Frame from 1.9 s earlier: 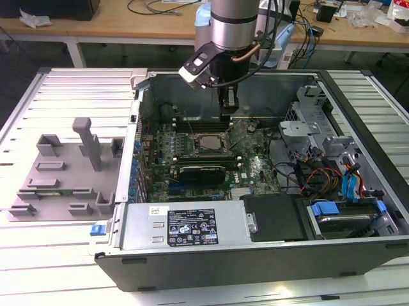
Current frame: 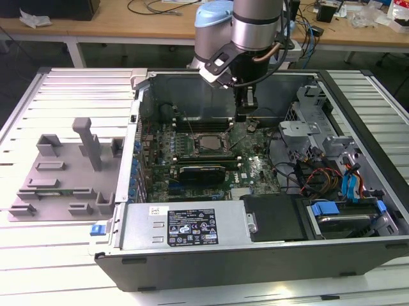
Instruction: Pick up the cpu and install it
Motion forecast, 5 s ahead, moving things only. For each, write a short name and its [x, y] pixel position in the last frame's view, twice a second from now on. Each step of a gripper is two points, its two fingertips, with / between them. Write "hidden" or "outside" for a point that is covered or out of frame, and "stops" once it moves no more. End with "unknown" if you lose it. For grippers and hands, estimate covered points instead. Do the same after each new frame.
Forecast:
gripper: [239, 122]/[239, 121] [243, 121]/[243, 121] [248, 121]/[248, 121] [252, 121]/[251, 121] [252, 121]/[252, 121] [252, 122]/[252, 122] [252, 124]/[252, 124] [252, 126]/[252, 126] [252, 127]/[252, 126] [251, 128]/[251, 128] [251, 131]/[251, 131]

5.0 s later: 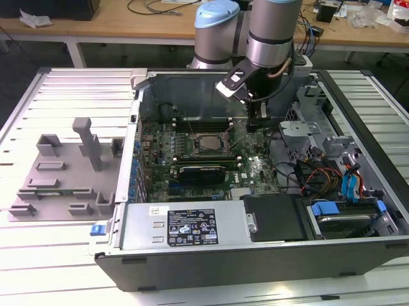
metal CPU socket retention frame: [236, 133] [236, 133] [236, 133] [236, 133] [232, 132] [225, 132] [216, 134] [213, 137] [211, 140] stops
gripper: [251, 131]/[251, 131] [251, 131]/[251, 131] [248, 131]/[248, 131] [247, 131]/[247, 131] [240, 129]/[240, 129] [236, 129]/[236, 128] [232, 128]/[232, 128] [228, 128]/[228, 128] [226, 128]/[226, 128] [224, 128]/[224, 128] [220, 130]/[219, 130]

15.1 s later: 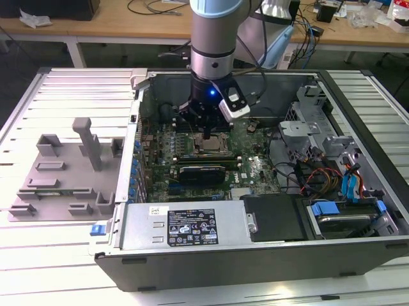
gripper: [207, 138]/[206, 138] [204, 140]/[204, 140] [201, 142]/[201, 142] [200, 144]/[199, 144] stops

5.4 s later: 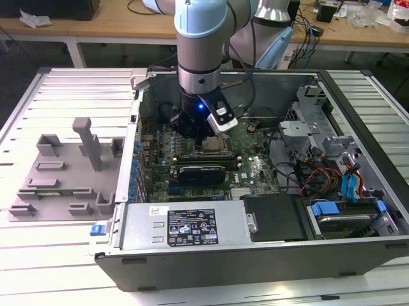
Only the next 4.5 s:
gripper: [199, 148]/[198, 148] [199, 148]/[199, 148] [199, 145]/[199, 145] [199, 140]/[199, 140] [200, 140]/[199, 140] [207, 139]/[207, 139] [215, 139]/[214, 139] [216, 135]/[215, 135] stops

